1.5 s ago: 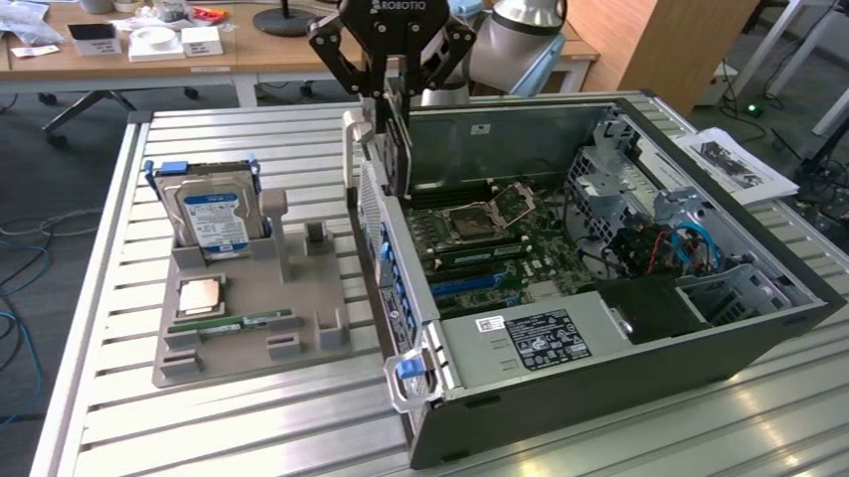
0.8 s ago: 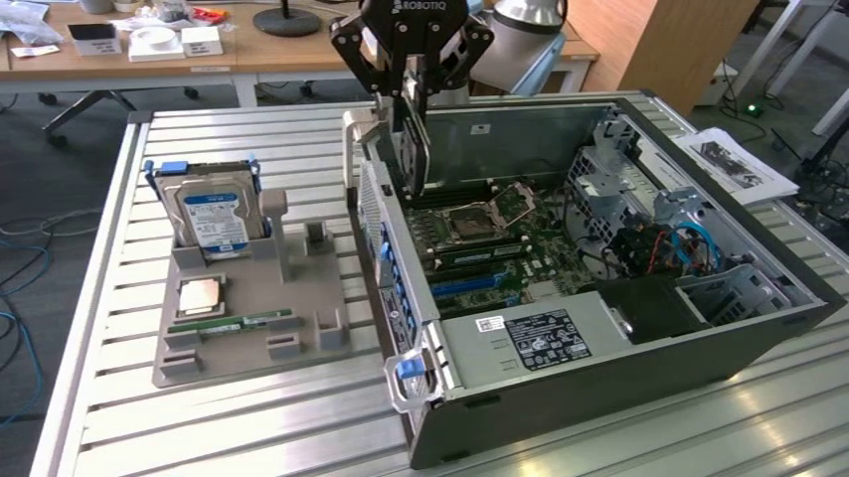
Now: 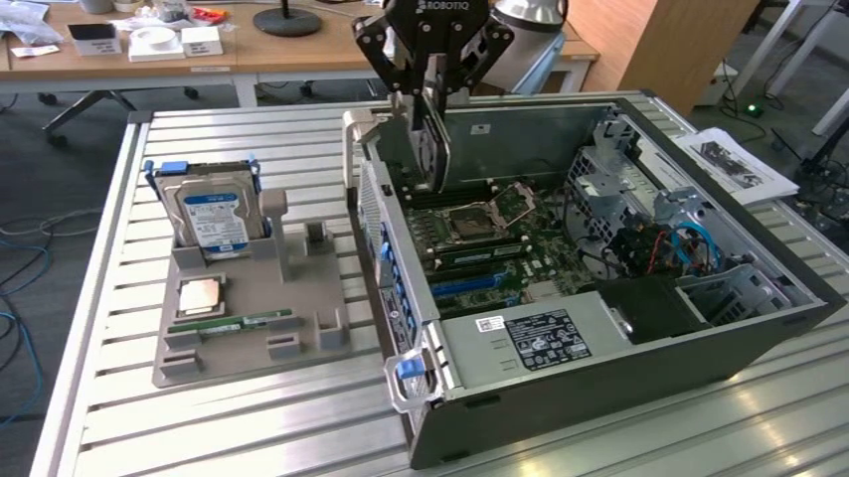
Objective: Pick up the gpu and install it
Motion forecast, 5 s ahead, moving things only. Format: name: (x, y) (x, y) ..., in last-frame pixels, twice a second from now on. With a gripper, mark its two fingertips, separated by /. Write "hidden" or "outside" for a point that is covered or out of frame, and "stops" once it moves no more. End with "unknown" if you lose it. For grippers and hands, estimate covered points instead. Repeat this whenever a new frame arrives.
graphics card: (428, 135) (439, 133) (450, 132) (462, 130) (474, 130) (485, 129) (495, 127) (505, 126) (515, 125) (525, 124) (534, 123)
black Robotiq gripper: (424, 119)/(438, 119) (436, 119)/(449, 119) (447, 118)/(461, 118) (460, 117)/(474, 117) (473, 116)/(486, 116) (483, 115)/(497, 115) (494, 115)/(507, 115) (505, 114)/(517, 114) (515, 113)/(527, 113) (524, 112)/(536, 112) (532, 112)/(544, 112)

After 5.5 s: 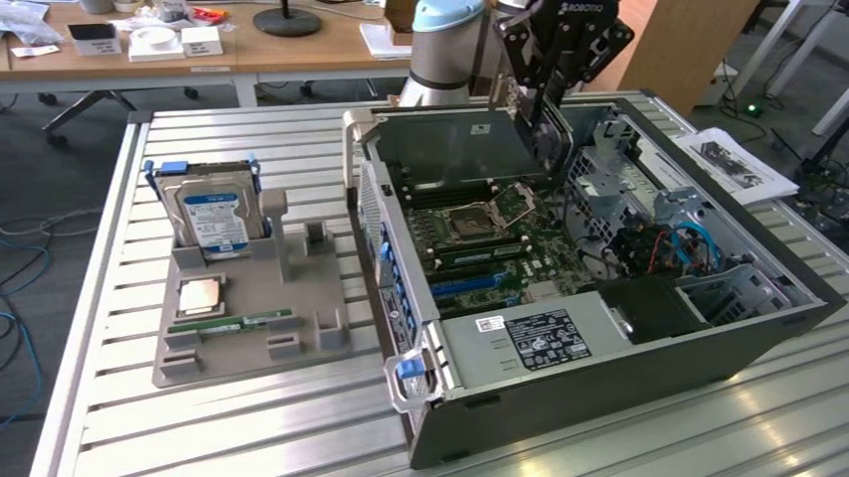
graphics card: (543, 122) (552, 121) (562, 120) (572, 118) (581, 117) (590, 116) (598, 115) (605, 114) stops
black Robotiq gripper: (541, 111)/(553, 111) (551, 110)/(563, 110) (560, 109)/(572, 109) (570, 109)/(582, 109) (579, 108)/(591, 108) (588, 107)/(600, 107) (596, 107)/(608, 107) (602, 107)/(614, 106) stops

